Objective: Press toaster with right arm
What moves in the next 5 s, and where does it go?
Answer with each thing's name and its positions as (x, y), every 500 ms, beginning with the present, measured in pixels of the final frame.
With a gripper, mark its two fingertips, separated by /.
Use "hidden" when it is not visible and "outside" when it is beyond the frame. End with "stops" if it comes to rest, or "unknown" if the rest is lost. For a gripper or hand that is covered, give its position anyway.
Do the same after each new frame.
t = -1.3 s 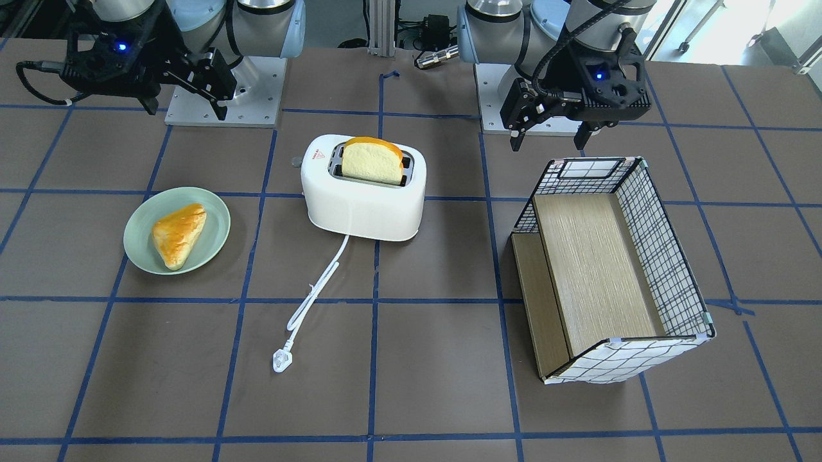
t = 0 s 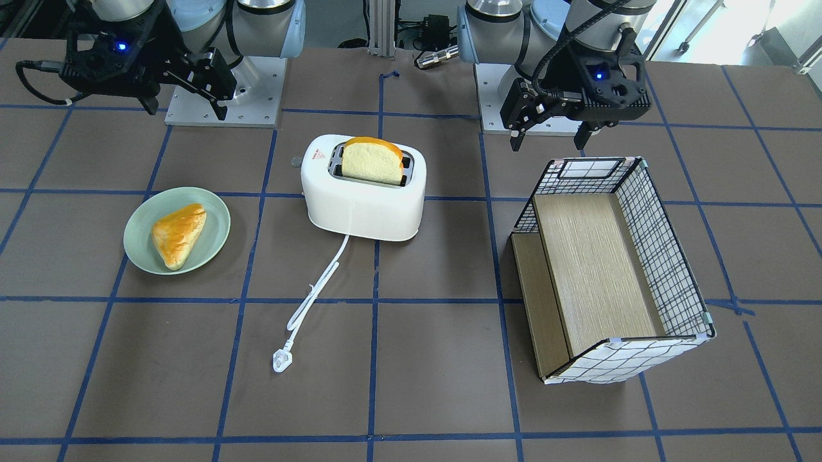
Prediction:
left gripper: (153, 113)/(222, 118) (153, 113)/(222, 118) (164, 116)/(225, 121) (199, 126)/(236, 129) (235, 136)/(246, 137) (257, 147)/(261, 146) (276, 158)/(279, 156) (291, 167)/(292, 163) (294, 165)/(296, 162) stops

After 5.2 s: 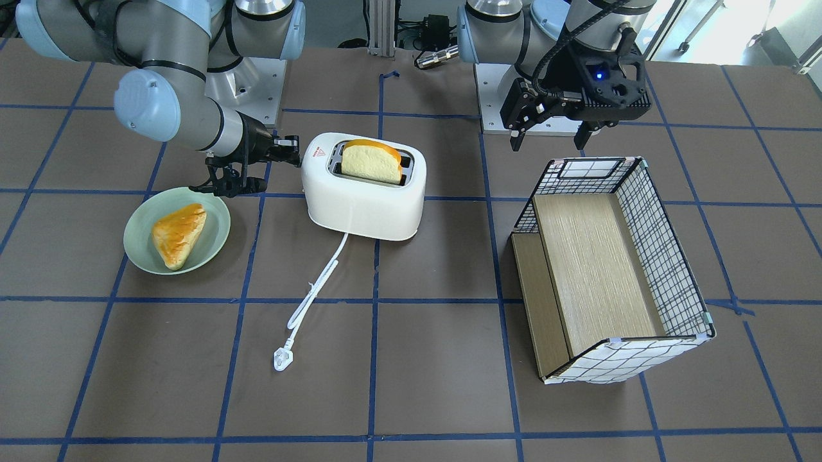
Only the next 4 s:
left gripper: (301, 162)/(302, 158) (302, 163)/(303, 160) (303, 165)/(304, 161) (293, 166)/(295, 163) (279, 167)/(282, 164) (265, 168)/(269, 165) (233, 154)/(252, 154) (190, 133)/(232, 135) (147, 112)/(212, 117)

